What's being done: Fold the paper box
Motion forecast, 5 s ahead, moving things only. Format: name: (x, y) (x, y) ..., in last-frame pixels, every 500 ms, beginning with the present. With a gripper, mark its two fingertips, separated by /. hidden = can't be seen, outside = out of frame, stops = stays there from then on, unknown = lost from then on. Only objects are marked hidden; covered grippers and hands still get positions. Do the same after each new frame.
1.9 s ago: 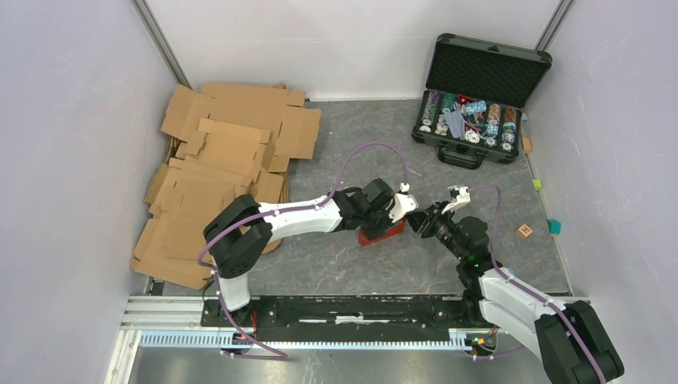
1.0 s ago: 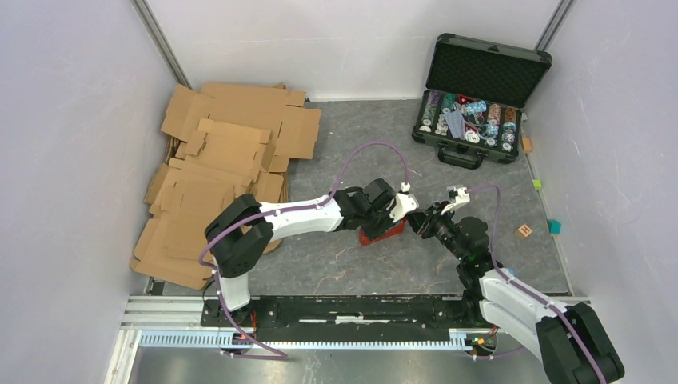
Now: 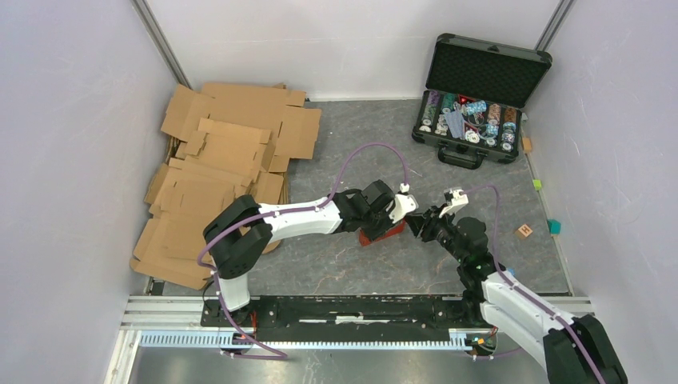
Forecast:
robot's left gripper: (380, 230)/(383, 235) (380, 230)/(383, 236) (380, 230)/(383, 236) (380, 230)/(383, 236) (380, 230)/(383, 236) (373, 234)/(377, 242) (371, 233)/(374, 241) (369, 232)/(373, 240) (367, 220)/(373, 232) (329, 202)/(351, 211) (354, 218)/(354, 218)
robot's right gripper: (406, 216)/(412, 214) (406, 217)/(406, 217) (403, 215)/(403, 215) (405, 215)/(405, 215) (404, 215)/(404, 215) (404, 214)/(404, 214) (401, 214)/(401, 214) (396, 213)/(397, 212) (391, 215)/(396, 211) (388, 214)/(399, 208) (391, 209)/(391, 209)

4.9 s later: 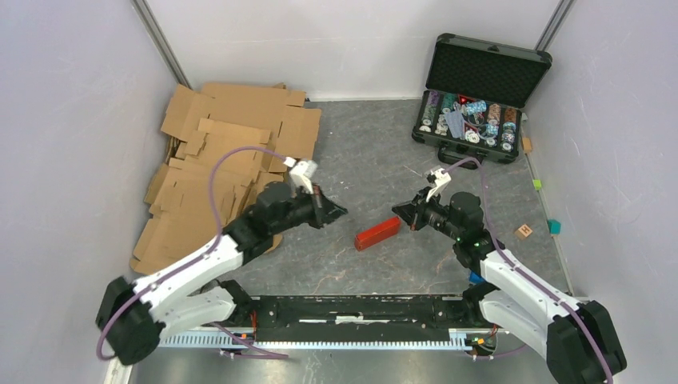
robot's left gripper: (347, 211)/(347, 211) (367, 238)/(367, 238) (367, 233)/(367, 233) (364, 234)/(364, 234) (364, 228)/(364, 228) (365, 238)/(365, 238) (364, 226)/(364, 226) (354, 223)/(373, 233) (361, 224)/(373, 232) stops
robot's right gripper: (393, 208)/(393, 208) (389, 222)/(389, 222) (388, 221)/(388, 221) (387, 221)/(387, 221) (387, 220)/(387, 220) (387, 220)/(387, 220) (387, 220)/(387, 220) (388, 215)/(388, 215) stops

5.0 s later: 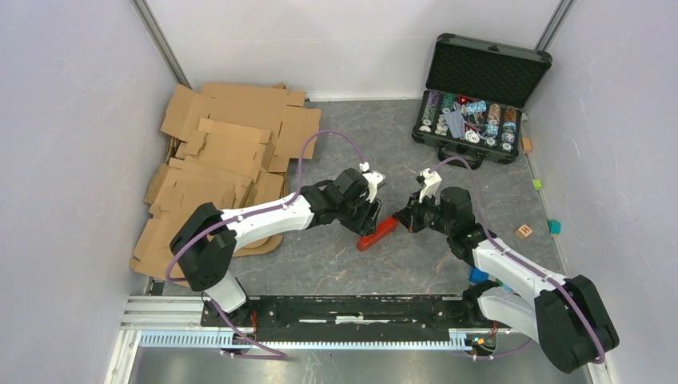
red paper box: (377, 233) (378, 234) (379, 234) (379, 234) (379, 234) (380, 235) (380, 235) (415, 204) (440, 188) stops
robot's left gripper: (362, 223)/(373, 230) (363, 222)/(375, 230) (364, 223)/(376, 230) (366, 234)/(383, 247) (325, 212)/(344, 216) (346, 229)/(346, 229) (359, 234)/(359, 234) (408, 193)/(408, 193) (393, 185)/(397, 185) (302, 175)/(330, 177) (292, 186)/(319, 187)
robot's right gripper: (393, 215)/(393, 215) (396, 215)/(396, 215) (399, 215)/(399, 215) (410, 212)/(421, 208) (393, 244)/(415, 245) (388, 232)/(408, 242) (385, 243)/(394, 248) (430, 199)/(434, 203) (446, 175)/(466, 185) (408, 178)/(433, 173) (405, 188)/(430, 182)

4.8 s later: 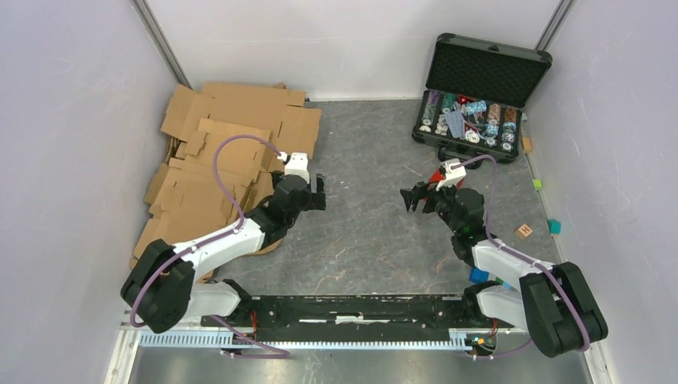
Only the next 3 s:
robot's left gripper: (294, 187)/(322, 189) (274, 183)/(303, 184) (240, 179)/(268, 176) (243, 183)/(271, 182) (237, 180)/(263, 178) stops
robot's right gripper: (403, 189)/(427, 182) (424, 187)/(453, 183) (453, 189)/(484, 188) (456, 180)/(488, 181) (460, 183)/(491, 186) stops

